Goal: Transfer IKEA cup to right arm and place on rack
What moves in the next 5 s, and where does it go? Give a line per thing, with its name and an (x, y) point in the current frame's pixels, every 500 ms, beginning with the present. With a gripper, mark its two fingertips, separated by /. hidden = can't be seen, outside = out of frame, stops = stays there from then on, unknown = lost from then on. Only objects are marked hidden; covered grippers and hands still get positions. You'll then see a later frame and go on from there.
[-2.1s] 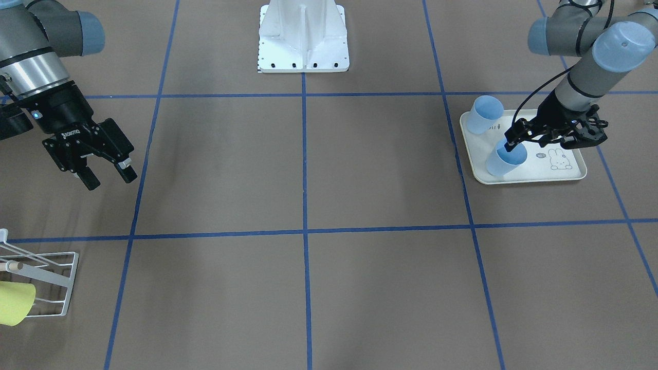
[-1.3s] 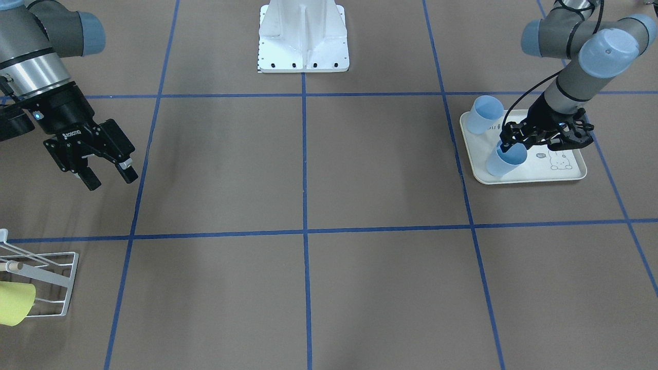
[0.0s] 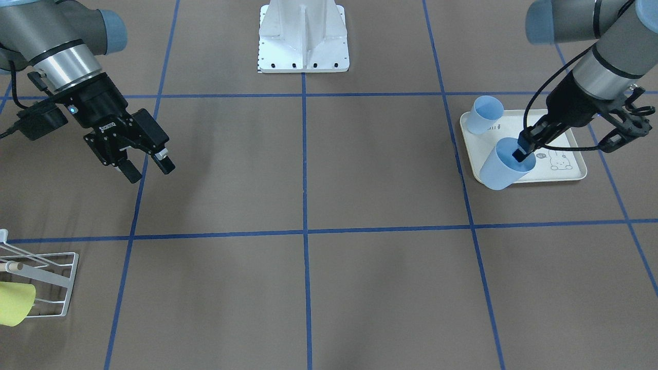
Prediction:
light blue cup: (506, 164) (416, 193) (389, 187) (361, 181) (334, 175) (310, 159) (292, 146) (284, 140) (277, 133) (273, 130) (270, 129)
robot's left gripper: (496, 169)/(495, 170) (418, 187)/(418, 187) (356, 171)/(356, 171) (339, 161)/(339, 161) (332, 173)/(333, 173) (306, 157)/(306, 157) (293, 147)/(293, 147) (282, 139)/(282, 139) (277, 134)/(277, 134) (273, 131)/(273, 130) (270, 129)/(270, 129)
robot's right gripper: (181, 165)/(153, 175) (188, 157)/(168, 167) (196, 146)/(185, 158) (251, 137)/(238, 150) (269, 140)/(259, 156) stops

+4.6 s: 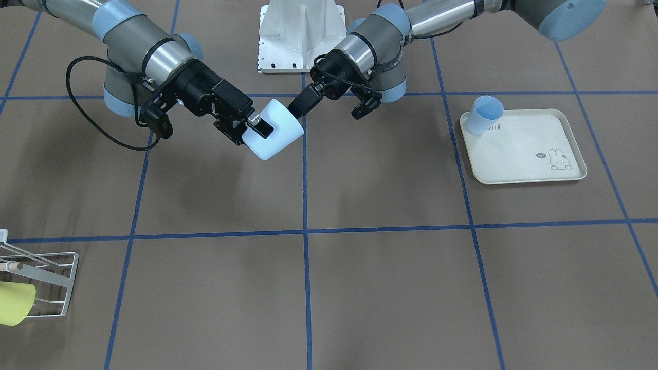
light blue cup: (272, 129) (269, 128) (261, 131) (242, 142) (223, 153) (150, 187) (40, 235) hidden hidden hidden hidden
robot's left gripper: (272, 130)/(273, 130) (269, 128)/(270, 128) (267, 129)/(267, 128) (269, 129)/(273, 122) (275, 135)/(277, 123) (291, 152)/(279, 136) (335, 166)/(309, 158) (394, 163)/(362, 162) (401, 163)/(370, 163) stops
robot's right gripper: (269, 134)/(264, 152) (268, 138)/(263, 154) (271, 140)/(266, 154) (265, 146)/(262, 158) (211, 175)/(209, 188) (97, 225)/(85, 234) (1, 262)/outside outside outside outside outside

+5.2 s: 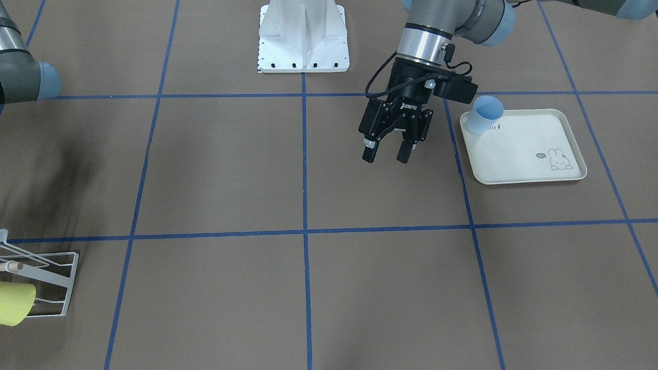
robot's left gripper: (400, 163)/(369, 162) (400, 162)/(368, 162) (400, 162)/(368, 161) (423, 161)/(391, 161) (492, 155)/(457, 157) (537, 132)/(503, 133) (538, 117)/(506, 120) (517, 111)/(486, 115) (515, 112)/(487, 116) (507, 112)/(487, 115) (497, 114)/(494, 114)
robot's right gripper: outside outside outside outside (3, 225)/outside (102, 191)/(68, 198) (156, 173)/(127, 184) (169, 166)/(142, 178) stops

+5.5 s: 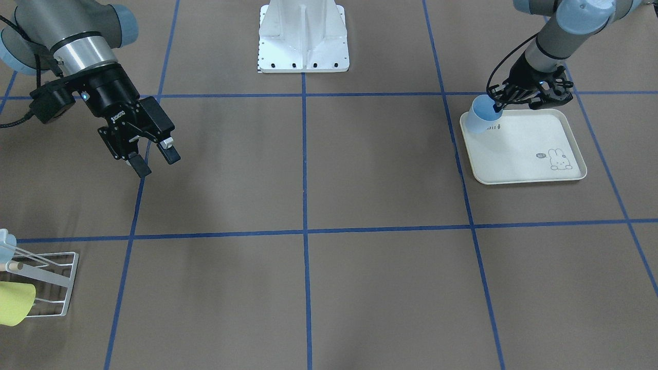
light blue cup: (483, 113) (461, 143) (438, 174) (410, 173) (381, 162) (351, 150) (324, 139) (296, 127) (285, 120) (282, 116) (261, 124)
robot's left gripper: (503, 102)/(502, 102) (495, 121)/(494, 122) (449, 166)/(448, 167) (404, 185)/(404, 185) (374, 159)/(375, 159) (325, 128)/(326, 128) (298, 121)/(298, 121) (292, 118)/(292, 118) (284, 112)/(284, 112) (279, 109)/(280, 109) (277, 109)/(283, 108)
robot's right gripper: (177, 161)/(150, 174) (186, 155)/(161, 169) (194, 150)/(172, 164) (214, 137)/(197, 153) (249, 115)/(236, 133) (266, 108)/(257, 127) (272, 106)/(264, 124) (273, 110)/(264, 127) (274, 113)/(265, 130) (276, 114)/(267, 131) (280, 123)/(273, 135)

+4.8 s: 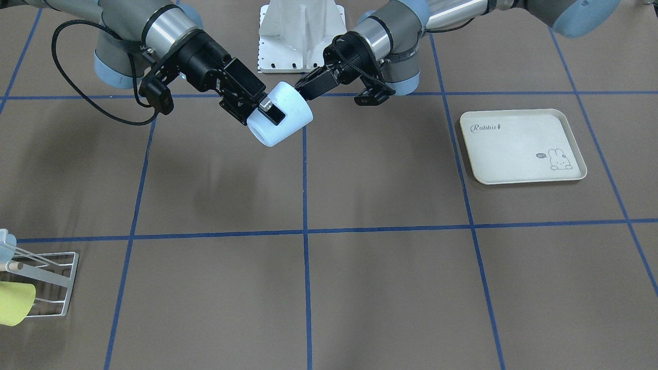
light blue cup: (280, 114) (239, 135) (198, 157) (158, 178) (74, 217) (7, 248) (2, 243) (3, 240) (8, 238) (14, 240) (20, 243)
robot's left gripper: (279, 109)/(279, 109) (278, 108)/(288, 104) (281, 107)/(292, 101) (290, 126)/(287, 111) (332, 160)/(312, 149) (394, 189)/(366, 187) (427, 194)/(398, 193) (429, 194)/(400, 193) (430, 194)/(401, 193) (430, 194)/(401, 193) (437, 196)/(408, 195)
robot's right gripper: (280, 121)/(273, 133) (279, 123)/(272, 135) (226, 146)/(222, 160) (120, 202)/(110, 213) (41, 241)/(13, 243) outside outside outside outside (24, 242)/outside (16, 226)/outside

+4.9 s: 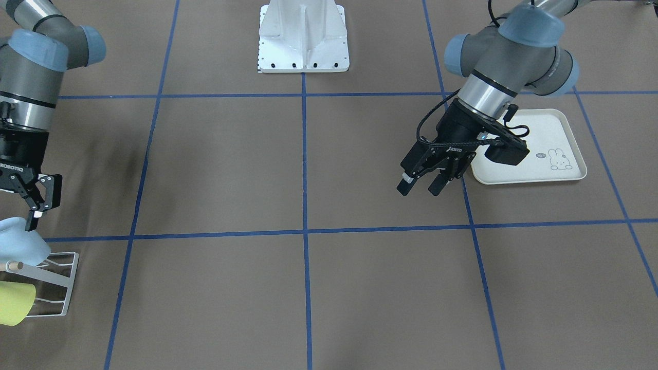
robot's left gripper: (432, 194)/(403, 193) (513, 213)/(476, 211) (628, 207)/(578, 203) outside/(614, 168) outside/(622, 153) outside/(635, 151) outside/(657, 139) outside outside stops
robot's right gripper: (26, 230)/outside outside outside outside outside outside outside stops

